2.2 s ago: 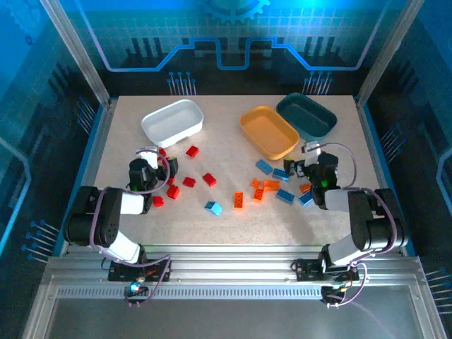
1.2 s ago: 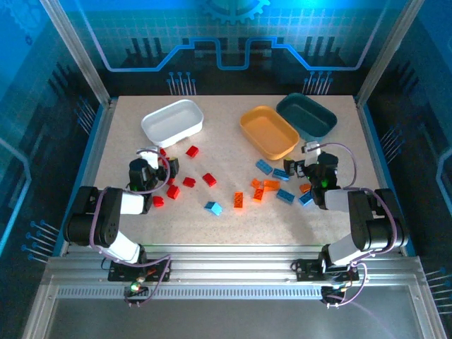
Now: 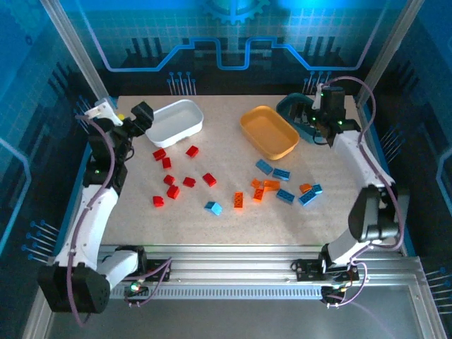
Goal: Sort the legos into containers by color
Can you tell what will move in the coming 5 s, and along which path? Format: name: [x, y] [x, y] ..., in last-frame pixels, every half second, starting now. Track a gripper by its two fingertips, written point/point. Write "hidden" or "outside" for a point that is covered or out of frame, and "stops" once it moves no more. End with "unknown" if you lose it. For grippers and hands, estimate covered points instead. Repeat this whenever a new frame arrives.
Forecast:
white container: [172, 123] [172, 123] [172, 123] [172, 123] [172, 122] [172, 121] [168, 123] [164, 122] [178, 117] [196, 119] [203, 120]
orange container: [269, 132] [269, 132] [269, 132] [269, 132] [265, 131] [260, 130] [257, 130] [252, 131] [245, 131] [245, 128] [247, 127]
dark teal container: [307, 117] [307, 117] [307, 117] [306, 119] [303, 122] [299, 125] [296, 127] [292, 129] [286, 132] stops
robot's left gripper: [122, 115]/[144, 104] [159, 121]/[176, 117] [171, 134]/[185, 135] [174, 136]/[184, 137] [172, 136]/[181, 137] [167, 127]/[181, 129] [167, 130]/[179, 134] [172, 133]/[175, 134] [187, 107]/[188, 108] [212, 124]/[213, 124] [219, 121]/[220, 121]
robot's right gripper: [294, 110]/[312, 114] [285, 133]/[307, 130] [283, 130]/[301, 123] [286, 131]/[296, 127] [285, 132]/[290, 130] [280, 132]/[284, 131] [275, 130]/[279, 130] [269, 136]/[276, 136] [258, 136]/[264, 137] [265, 132]/[269, 133] [266, 131]/[270, 131]

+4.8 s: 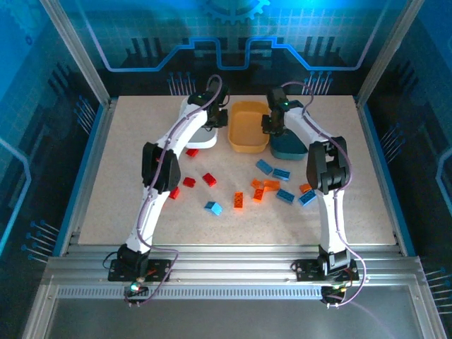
red lego brick: [192, 151] [198, 159] [198, 163] [198, 163] [198, 163] [198, 163] hidden hidden hidden hidden [198, 163]
blue lego brick: [307, 198] [307, 198] [307, 198] [307, 198] [307, 198] [307, 198] [307, 198] [307, 198] [308, 198] [301, 173] [294, 148]
robot's left gripper: [216, 124]/[217, 124] [221, 122]/[222, 122] [213, 129]/[226, 128] [218, 136]/[232, 132] [223, 134]/[234, 128] [217, 129]/[231, 121] [220, 177]/[237, 173] [226, 190]/[244, 188] [223, 189]/[242, 187] [219, 193]/[238, 191] [197, 181]/[216, 175]
robot's right gripper: [267, 131]/[271, 132] [263, 131]/[267, 131] [257, 129]/[268, 131] [254, 125]/[265, 128] [249, 124]/[260, 127] [260, 123]/[272, 126] [306, 171]/[324, 179] [302, 194]/[318, 202] [302, 196]/[312, 201] [305, 197]/[310, 200] [296, 153]/[301, 155]

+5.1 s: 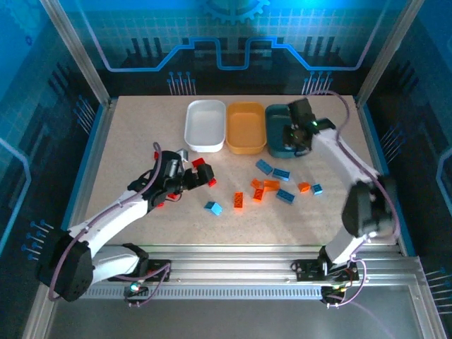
blue sloped lego brick: [213, 208] [213, 208] [213, 208] hidden hidden hidden hidden hidden hidden [276, 134] [276, 134]
robot's left gripper: [192, 181]/[211, 173] [183, 187]/[204, 178] [199, 194]/[220, 189] [173, 196]/[192, 181] [168, 198]/[185, 181] [174, 196]/[191, 180] [201, 183]/[219, 174] [200, 183]/[218, 173] [205, 180]/[218, 172] [206, 179]/[219, 173] [208, 179]/[215, 178]
robot's right gripper: [289, 141]/[294, 142] [276, 131]/[289, 132] [263, 153]/[276, 151] [221, 205]/[234, 193] [211, 213]/[218, 203] [224, 179]/[229, 175] [285, 127]/[291, 127] [278, 127]/[291, 128] [265, 147]/[279, 147] [274, 145]/[288, 146] [274, 150]/[288, 151]

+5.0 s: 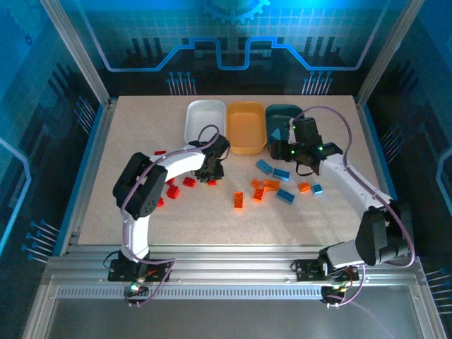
red lego brick: [211, 179] [213, 126] [211, 135] stops
red lego brick: [158, 201] [158, 201] [158, 201] [158, 201] [158, 201] [158, 201] [158, 201] [158, 201] [159, 201] [159, 201] [163, 186]
orange lego brick: [239, 200] [239, 200] [239, 200] [239, 200] [239, 201] hidden hidden [251, 131] stops
robot's left gripper: [208, 179]/[215, 177] [208, 125]/[215, 124] [204, 131]/[212, 129] [191, 125]/[214, 120] [167, 179]/[189, 170] [154, 183]/[175, 170] [146, 192]/[165, 175] [147, 201]/[164, 184] [153, 203]/[164, 193] [157, 203]/[161, 198] [155, 192]/[159, 188]
robot's right gripper: [274, 150]/[288, 151] [261, 176]/[275, 175] [248, 188]/[263, 186] [232, 199]/[248, 195] [232, 203]/[243, 200] [231, 165]/[236, 164] [239, 128]/[249, 126] [243, 132]/[258, 129] [257, 166]/[272, 163] [257, 162]/[272, 159] [260, 162]/[274, 160]

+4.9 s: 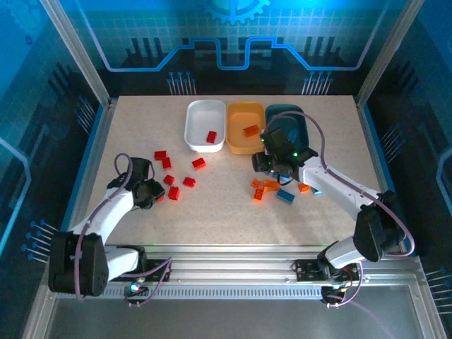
red lego brick: [158, 197] [182, 141] [207, 126] [217, 130] stops
orange lego brick: [258, 195] [258, 195] [258, 195] [258, 195] [258, 196] hidden hidden [242, 141] [238, 141] stops
robot's left gripper: [155, 198]/[160, 194] [178, 142]/[183, 139] [203, 124]/[209, 121] [201, 130]/[213, 123] [178, 159]/[195, 149] [171, 178]/[189, 167] [161, 185]/[180, 170] [161, 186]/[179, 171] [165, 194]/[181, 183] [167, 193]/[184, 188] [171, 193]/[180, 191]
robot's right gripper: [258, 162]/[273, 159] [279, 173]/[293, 174] [270, 186]/[285, 187] [254, 190]/[271, 189] [252, 199]/[265, 199] [250, 195]/[257, 194] [245, 132]/[251, 130] [240, 132]/[252, 130] [252, 143]/[266, 141] [263, 164]/[277, 162] [262, 163]/[276, 161]

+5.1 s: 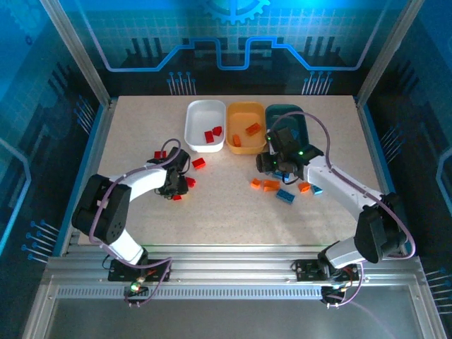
red lego brick: [176, 194] [190, 161] [202, 137] [202, 141] hidden [202, 141] stops
blue lego brick: [285, 196] [285, 196] [285, 196] [285, 196] [285, 196] [284, 198] [280, 204] [281, 183] [284, 155] [285, 138] [285, 138]
robot's left gripper: [172, 193]/[180, 191] [189, 144]/[196, 142] [201, 129]/[210, 127] [201, 130]/[215, 126] [197, 162]/[216, 155] [193, 173]/[212, 166] [192, 176]/[210, 169] [188, 175]/[208, 168] [186, 185]/[204, 175] [187, 183]/[205, 173] [202, 192]/[220, 183]
robot's right gripper: [262, 163]/[276, 161] [266, 170]/[281, 169] [283, 184]/[301, 186] [292, 186]/[309, 189] [276, 189]/[296, 188] [266, 197]/[286, 195] [271, 205]/[284, 203] [275, 173]/[281, 172] [285, 133]/[291, 133] [282, 129]/[297, 130] [274, 182]/[293, 181]

